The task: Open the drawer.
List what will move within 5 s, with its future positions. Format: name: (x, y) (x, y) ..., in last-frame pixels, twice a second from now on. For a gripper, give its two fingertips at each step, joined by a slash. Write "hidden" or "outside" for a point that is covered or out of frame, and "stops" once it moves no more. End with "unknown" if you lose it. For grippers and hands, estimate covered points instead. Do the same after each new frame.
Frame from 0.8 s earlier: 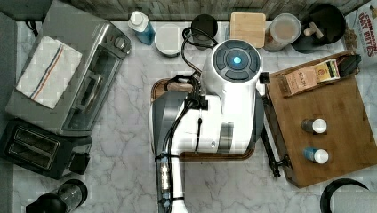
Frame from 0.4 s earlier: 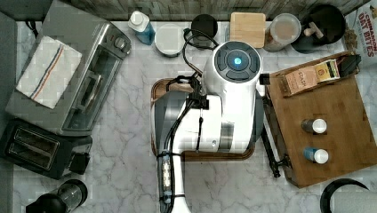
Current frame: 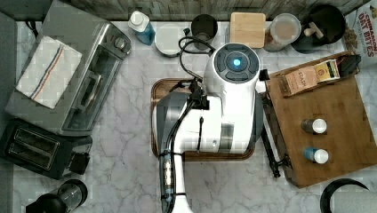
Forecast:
wooden drawer with black handle: (310, 121) (310, 121) (310, 121) (310, 121) (310, 121) (310, 121) (310, 121) (310, 121) (310, 121) (307, 122) (301, 124)
gripper: (227, 110)/(202, 95) (237, 113)/(209, 110) (263, 121)/(235, 122) (278, 131)/(251, 136) (285, 118)/(257, 125) (283, 118)/(256, 126) (279, 122)/(253, 129) (272, 129)/(247, 135) (269, 132)/(246, 140) (265, 133)/(243, 143) (260, 128)/(237, 135)

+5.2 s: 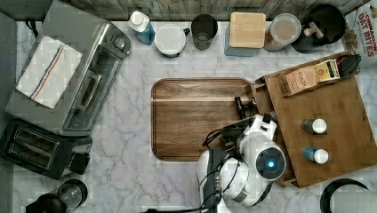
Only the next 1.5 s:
wooden drawer with black handle: (299, 125) (280, 131) (268, 135) (263, 137)
gripper: (252, 129)/(229, 137) (230, 137)/(209, 147) (215, 141)/(191, 147) (209, 143)/(186, 148)

